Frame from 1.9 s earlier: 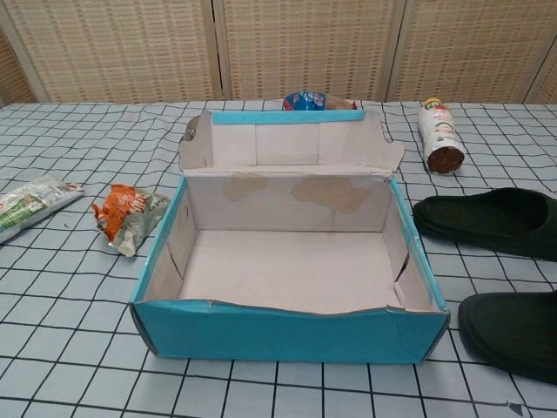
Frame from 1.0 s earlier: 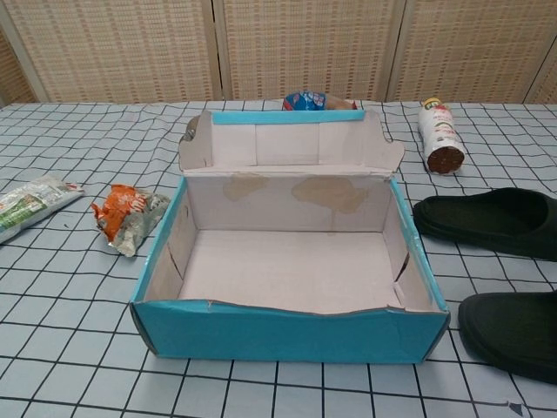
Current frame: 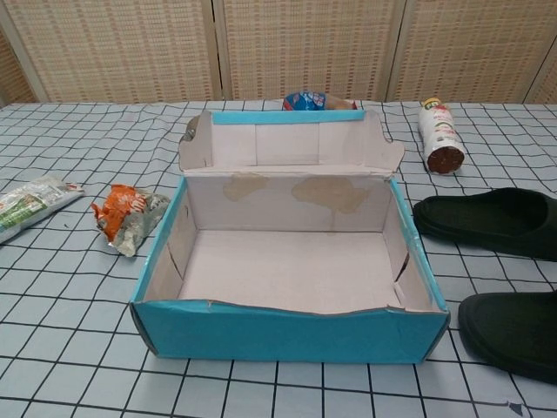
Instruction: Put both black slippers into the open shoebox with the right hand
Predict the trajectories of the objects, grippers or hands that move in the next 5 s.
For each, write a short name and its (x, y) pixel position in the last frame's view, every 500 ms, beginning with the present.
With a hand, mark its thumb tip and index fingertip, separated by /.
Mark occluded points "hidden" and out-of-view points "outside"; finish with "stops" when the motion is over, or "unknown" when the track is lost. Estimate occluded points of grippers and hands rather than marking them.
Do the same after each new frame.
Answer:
black slipper: (522, 335) (527, 299) (536, 189) (456, 160) (329, 195) (285, 237) (297, 264) (323, 277) (304, 260) stops
turquoise shoebox: (290, 242) (290, 242) (290, 242) (290, 242) (290, 242) (290, 242) (304, 243) (328, 241) (307, 228) stops
right robot hand: outside outside outside (487, 187)/(431, 118) (363, 220)/(325, 149) (312, 260)/(281, 189) (320, 289)/(290, 220) (346, 304)/(316, 246) (331, 274)/(294, 179) (435, 212)/(379, 107) (555, 239)/(504, 153)

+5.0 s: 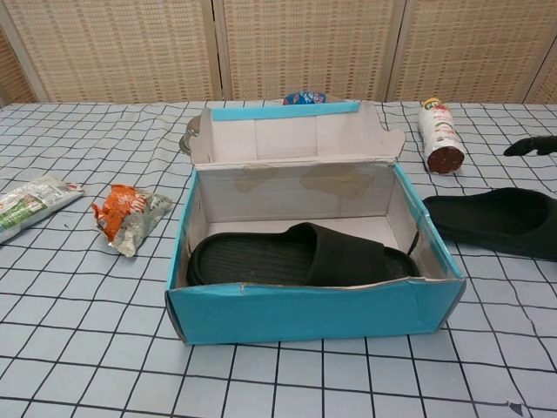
black slipper: (304, 260) (304, 260) (304, 260) (304, 260) (304, 260) (304, 260) (304, 260) (305, 265) (316, 271) (327, 269) (329, 274)
black slipper: (507, 223) (507, 223) (508, 225) (520, 167) (503, 94) (379, 124) (294, 150) (280, 193) (300, 203) (318, 209) (320, 218)
turquoise shoebox: (307, 228) (307, 228) (307, 228) (307, 228) (307, 228) (307, 228) (307, 228) (306, 230) (318, 231) (326, 226) (328, 228)
right robot hand: (555, 239)/(504, 153) (555, 256)/(509, 175) (548, 253)/(515, 195) (555, 187)/(540, 139) (555, 122)/(536, 48) (431, 160)/(389, 80) (344, 179)/(298, 106) (331, 220)/(280, 153) (346, 230)/(296, 167) (361, 236)/(312, 180) (365, 245)/(313, 188)

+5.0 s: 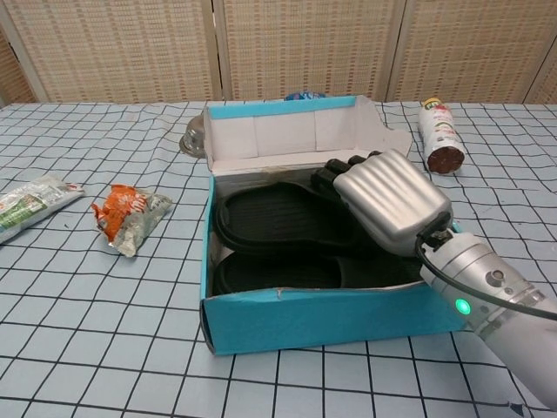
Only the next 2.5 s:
black slipper: (320, 218) (319, 213) (316, 211) (313, 212) (314, 214) (315, 229)
right robot hand: (365, 245)/(313, 188) (368, 241)/(310, 158) (365, 238)/(305, 136) (344, 218)/(312, 162) (320, 220)/(310, 215) (314, 252)/(304, 246)

